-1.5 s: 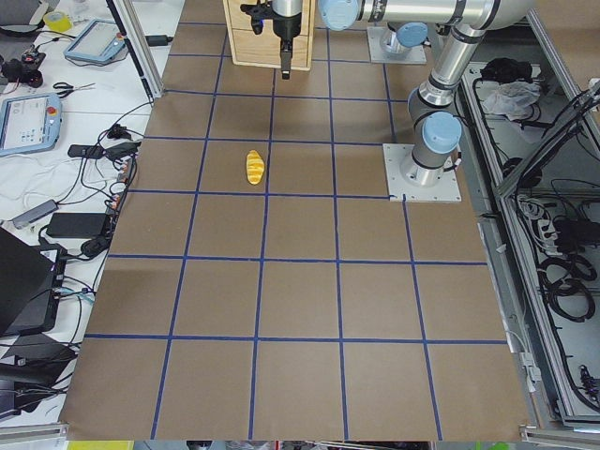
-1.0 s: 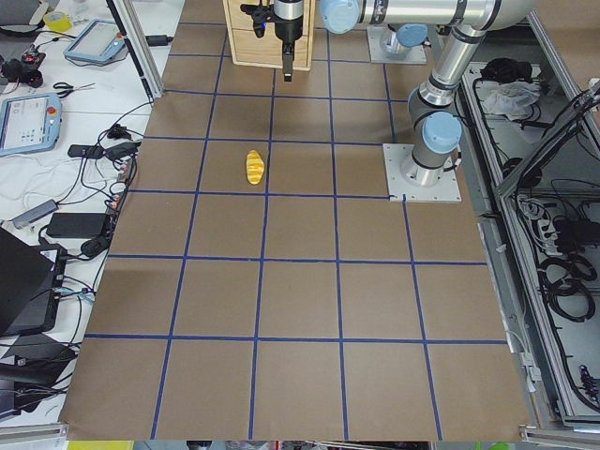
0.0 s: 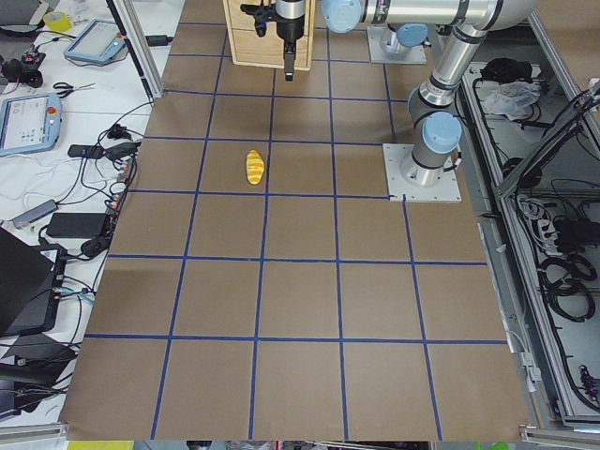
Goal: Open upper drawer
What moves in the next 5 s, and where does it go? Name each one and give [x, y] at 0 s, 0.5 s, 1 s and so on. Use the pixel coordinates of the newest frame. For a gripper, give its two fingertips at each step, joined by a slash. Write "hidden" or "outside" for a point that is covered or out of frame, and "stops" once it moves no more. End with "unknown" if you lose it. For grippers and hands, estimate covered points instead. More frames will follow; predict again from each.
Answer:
robot's left gripper: [293, 82]/[292, 61] [292, 83]/[291, 62] [293, 87]/[291, 66] [285, 83]/[282, 61] [274, 68]/[270, 46] [270, 53]/[264, 32] [271, 41]/[262, 19] [272, 35]/[263, 13] [273, 30]/[265, 8] stops

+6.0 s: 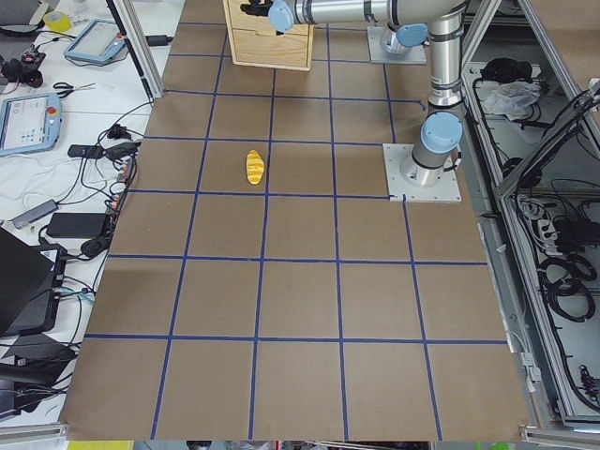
robot's left gripper: [277, 30]/[270, 8] [275, 31]/[269, 9] [274, 33]/[268, 11] [272, 34]/[267, 12] [268, 32]/[264, 10] [267, 35]/[263, 13] [264, 38]/[261, 16] [261, 41]/[257, 19] [257, 46]/[253, 25] [255, 50]/[251, 29] [252, 56]/[248, 35]

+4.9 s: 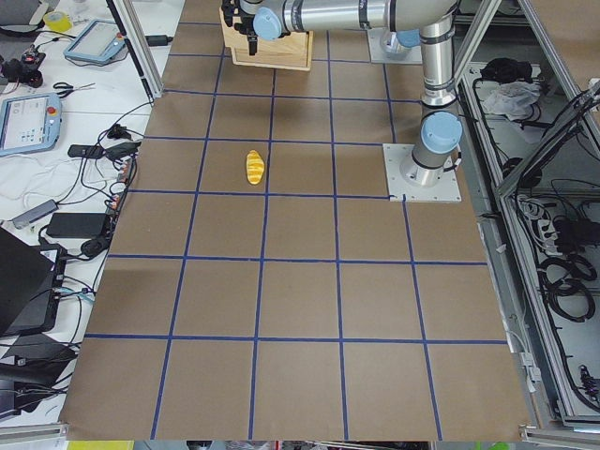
robot's left gripper: [253, 55]/[249, 34] [249, 60]/[245, 39] [246, 64]/[242, 43] [246, 66]/[242, 44] [247, 61]/[243, 39] [246, 49]/[241, 26] [243, 62]/[240, 40] [255, 68]/[252, 47] [266, 75]/[265, 56] [276, 82]/[274, 62] [279, 84]/[276, 64]

